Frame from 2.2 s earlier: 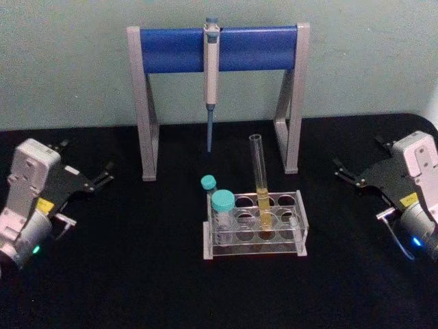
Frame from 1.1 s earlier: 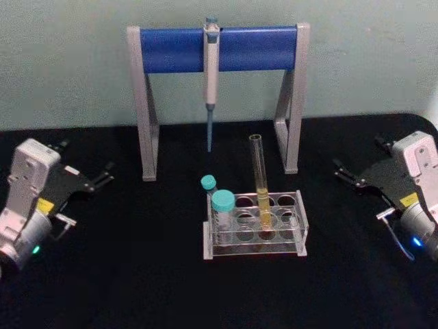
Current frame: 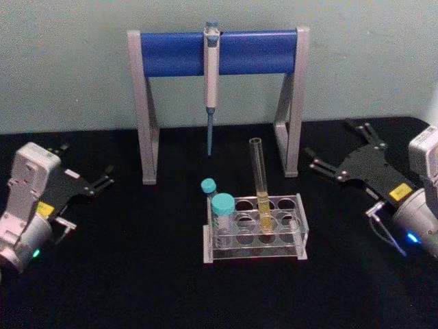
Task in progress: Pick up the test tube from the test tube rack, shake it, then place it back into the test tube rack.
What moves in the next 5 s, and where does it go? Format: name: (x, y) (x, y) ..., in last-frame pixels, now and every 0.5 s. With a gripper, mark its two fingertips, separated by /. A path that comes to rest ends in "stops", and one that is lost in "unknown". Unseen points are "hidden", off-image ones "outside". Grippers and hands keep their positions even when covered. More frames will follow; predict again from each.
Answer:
glass test tube with yellow liquid: (261, 184) (261, 184) (261, 184) (261, 184) (261, 184) (262, 184) (262, 183) (263, 180) (267, 159) (272, 138) (278, 125)
robot's right gripper: (310, 153)/(347, 125) (270, 168)/(301, 136) (250, 175)/(280, 148) (246, 177)/(276, 152) (245, 178)/(275, 153) (249, 174)/(271, 156) (257, 168)/(265, 162) (258, 168)/(265, 162) (263, 149)/(271, 143) (281, 103)/(290, 97) (290, 92)/(299, 86)

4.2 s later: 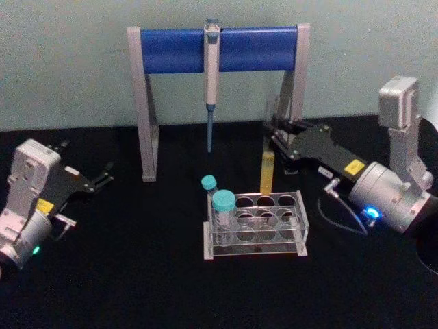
glass test tube with yellow liquid: (269, 145) (275, 132) (280, 119) (285, 114) (288, 138) (299, 143) (296, 118) (276, 123) (281, 133) (302, 132) (290, 132)
robot's right gripper: (268, 132)/(276, 126) (289, 93)/(298, 86) (289, 93)/(299, 86) (285, 95)/(294, 88) (277, 113)/(284, 105) (302, 133)/(309, 123) (297, 101)/(306, 94) (273, 105)/(281, 98) (288, 137)/(293, 129) (313, 131)/(320, 123) (289, 108)/(297, 100)

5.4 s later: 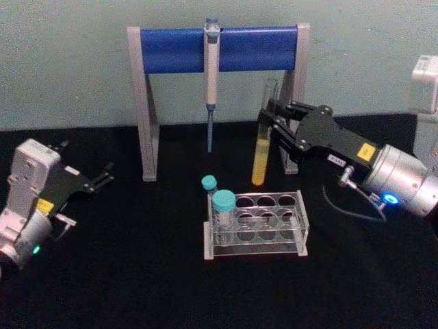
glass test tube with yellow liquid: (264, 132) (294, 144) (319, 144) (295, 136) (276, 131) (280, 138) (283, 145) (282, 148) (278, 154) (272, 164) (269, 175)
robot's right gripper: (264, 119)/(270, 111) (293, 153)/(298, 145) (315, 131)/(323, 123) (293, 106)/(301, 98) (276, 119)/(282, 111) (288, 136)/(294, 127) (284, 137)/(291, 129) (284, 135)/(290, 127) (278, 142)/(284, 134) (271, 154)/(278, 146) (267, 165)/(273, 157)

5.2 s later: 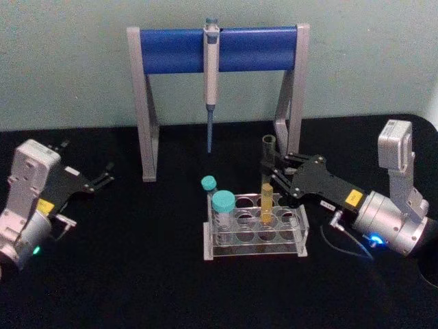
glass test tube with yellow liquid: (268, 180) (265, 188) (264, 190) (265, 191) (264, 190) (261, 186) stops
robot's right gripper: (265, 168)/(271, 160) (262, 174)/(268, 167) (261, 177)/(267, 170) (262, 178)/(268, 171) (262, 178)/(268, 171) (261, 180)/(268, 171) (254, 187)/(273, 164) (252, 190)/(277, 160) (275, 146)/(309, 120) (318, 147)/(360, 131) (323, 172)/(363, 158)

